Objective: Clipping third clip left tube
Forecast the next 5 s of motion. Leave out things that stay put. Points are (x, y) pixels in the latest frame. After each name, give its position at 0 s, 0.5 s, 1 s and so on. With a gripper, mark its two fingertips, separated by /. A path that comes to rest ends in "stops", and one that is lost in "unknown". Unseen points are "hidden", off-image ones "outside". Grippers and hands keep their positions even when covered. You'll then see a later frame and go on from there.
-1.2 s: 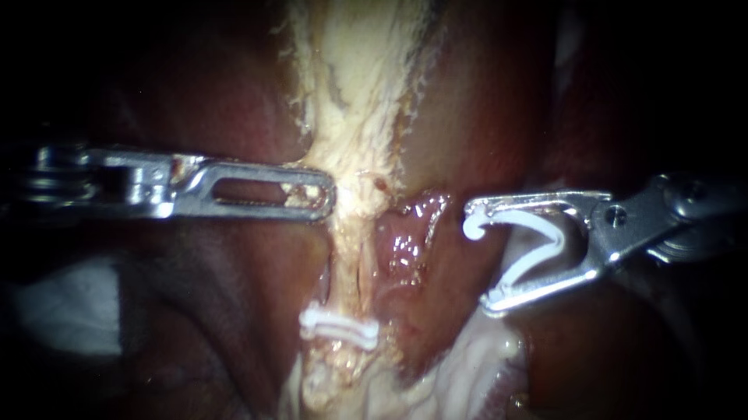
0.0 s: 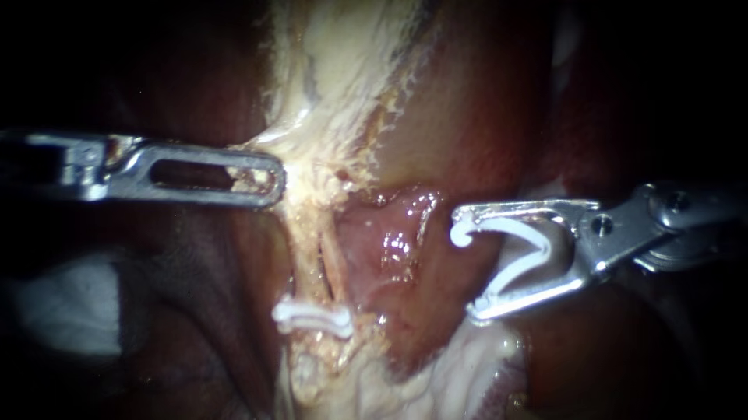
white surgical clip: (503, 258) (450, 279) (402, 297) (375, 299) (348, 301) (324, 310) (301, 318) (288, 309) (292, 274) (298, 262) (299, 259)
left gripper: (285, 178)/(283, 186) (283, 184)/(281, 191) (282, 190)/(280, 197) (285, 193)/(283, 200) (289, 197)/(286, 204) stops
right gripper: (455, 215)/(471, 317) (404, 239)/(415, 335) (360, 258)/(365, 348) (341, 260)/(339, 346) (321, 261)/(312, 343) (293, 273)/(290, 356) (265, 286)/(268, 369) (249, 279)/(254, 362) (251, 246)/(253, 324) (257, 235)/(261, 308) (257, 249)/(261, 282)

